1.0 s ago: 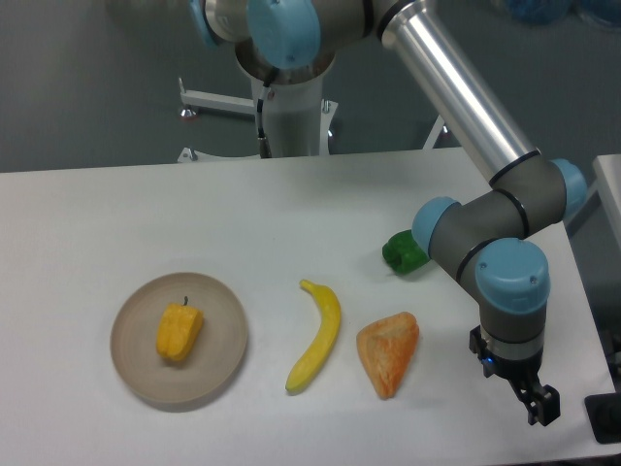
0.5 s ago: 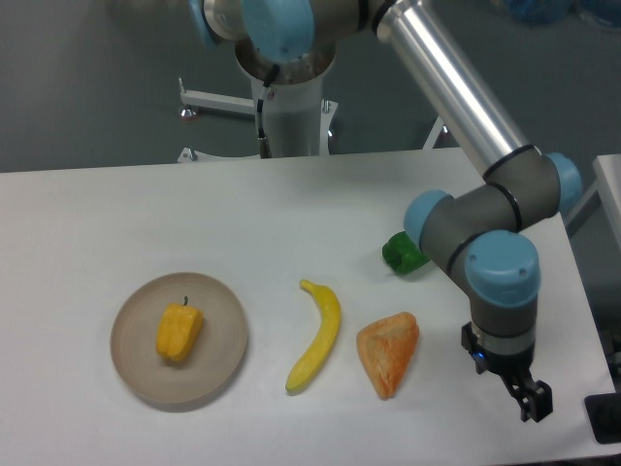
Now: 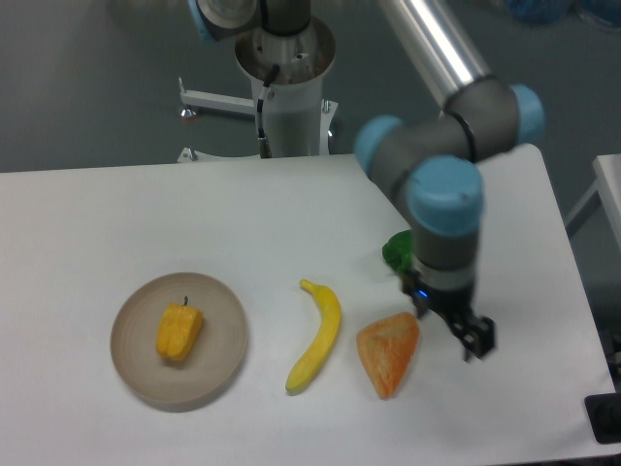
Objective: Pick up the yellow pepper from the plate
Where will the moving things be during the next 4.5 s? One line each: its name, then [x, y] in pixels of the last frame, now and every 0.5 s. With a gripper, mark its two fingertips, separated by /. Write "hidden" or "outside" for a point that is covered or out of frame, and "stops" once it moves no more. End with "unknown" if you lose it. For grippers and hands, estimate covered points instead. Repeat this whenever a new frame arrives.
yellow pepper: [180, 332] [180, 332] [180, 332] [180, 332] [180, 332] [180, 332] [180, 333] [185, 332] [235, 319] [318, 304]
gripper: [470, 355]/[426, 316] [333, 306]/[286, 279] [223, 302]/[170, 287] [209, 317]/[158, 302] [204, 321]/[154, 305] [199, 326]/[151, 309] [195, 329]/[166, 318] [192, 327]/[168, 318] [246, 313]/[224, 302] [343, 302]/[322, 287]

